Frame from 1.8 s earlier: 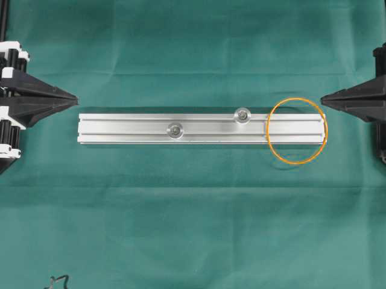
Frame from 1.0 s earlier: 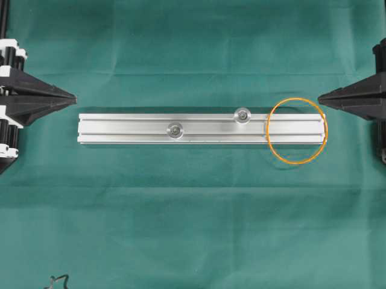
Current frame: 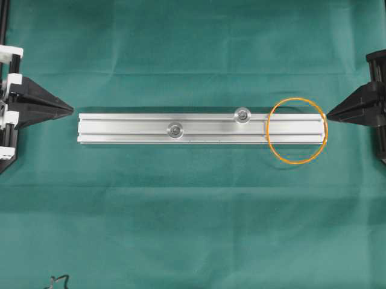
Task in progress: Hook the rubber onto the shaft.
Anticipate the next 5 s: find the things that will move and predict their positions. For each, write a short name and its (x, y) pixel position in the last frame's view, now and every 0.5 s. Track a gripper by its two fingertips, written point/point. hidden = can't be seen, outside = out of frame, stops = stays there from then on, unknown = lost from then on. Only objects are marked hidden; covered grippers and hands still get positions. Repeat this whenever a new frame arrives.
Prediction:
robot's right gripper: (329, 121)/(329, 119) (338, 123)/(338, 122) (364, 124)/(364, 122) (365, 122)/(365, 121) (364, 136)/(366, 108) (362, 143)/(367, 98) (343, 144)/(347, 100) (311, 145)/(316, 101) (310, 145)/(315, 101) (308, 151)/(312, 108) (299, 167)/(300, 126)

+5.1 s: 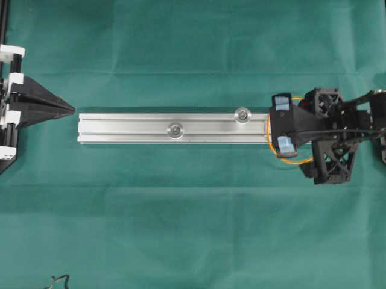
orange rubber ring: (297, 131) (297, 131) (297, 131) (297, 131) (297, 131) (296, 131) (295, 131) (294, 131) (293, 128) (292, 125) (286, 122)
robot's right gripper: (297, 171)/(298, 130) (294, 181)/(295, 142) (293, 184)/(293, 146) (290, 185)/(291, 147) (291, 185)/(291, 148) (291, 167)/(291, 165) (291, 167)/(291, 165) (293, 166)/(293, 163) (296, 156)/(296, 153) (301, 148)/(301, 145) (297, 148)/(297, 145)

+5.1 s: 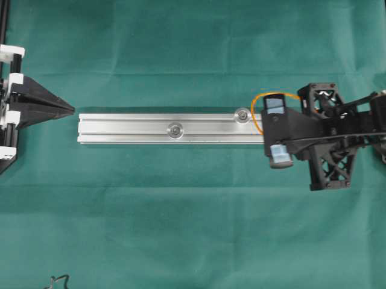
orange rubber ring: (284, 122) (257, 122) (246, 120) (245, 120) (241, 125) (240, 125) (240, 126) (239, 127) (239, 132) (240, 138) (241, 140)
robot's right gripper: (293, 148)/(293, 145) (263, 147)/(263, 144) (252, 147)/(252, 144) (252, 147)/(252, 144) (245, 151)/(246, 148) (246, 153)/(246, 150) (246, 153)/(246, 150) (245, 153)/(246, 150) (245, 161)/(245, 158) (245, 168)/(245, 165) (245, 177)/(245, 174)

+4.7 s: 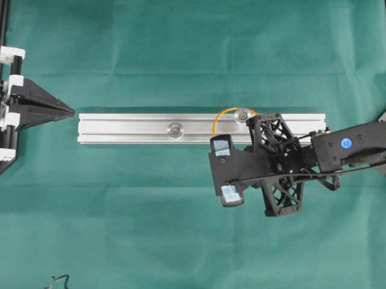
orange rubber ring: (241, 140) (241, 140) (241, 141) (240, 141) (239, 141) (236, 141) (231, 141) (223, 138) (218, 135) (213, 131) hidden
robot's right gripper: (246, 172)/(246, 169) (245, 178)/(245, 175) (244, 179)/(244, 176) (237, 180)/(238, 177) (238, 180)/(239, 177) (235, 182)/(236, 179) (216, 182)/(217, 179) (200, 173)/(202, 171) (188, 166)/(190, 164) (178, 158)/(180, 156) (175, 154)/(176, 152)

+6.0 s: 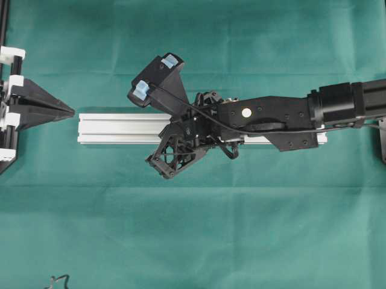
robot's right gripper: (165, 143)/(167, 141) (163, 144)/(165, 142) (158, 142)/(160, 140) (156, 140)/(158, 138) (154, 138)/(157, 137) (155, 140)/(157, 138) (153, 140)/(155, 138) (156, 142)/(158, 141) (168, 150)/(170, 148) (182, 151)/(184, 149) (192, 150)/(193, 149)

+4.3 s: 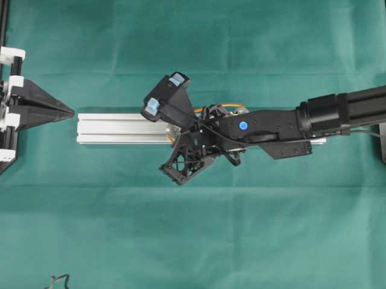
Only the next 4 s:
robot's right gripper: (177, 151)/(179, 149) (190, 151)/(192, 149) (191, 151)/(193, 149) (181, 161)/(203, 139) (180, 163)/(204, 139) (184, 152)/(210, 125) (196, 141)/(223, 113) (198, 141)/(224, 112) (208, 146)/(219, 106)

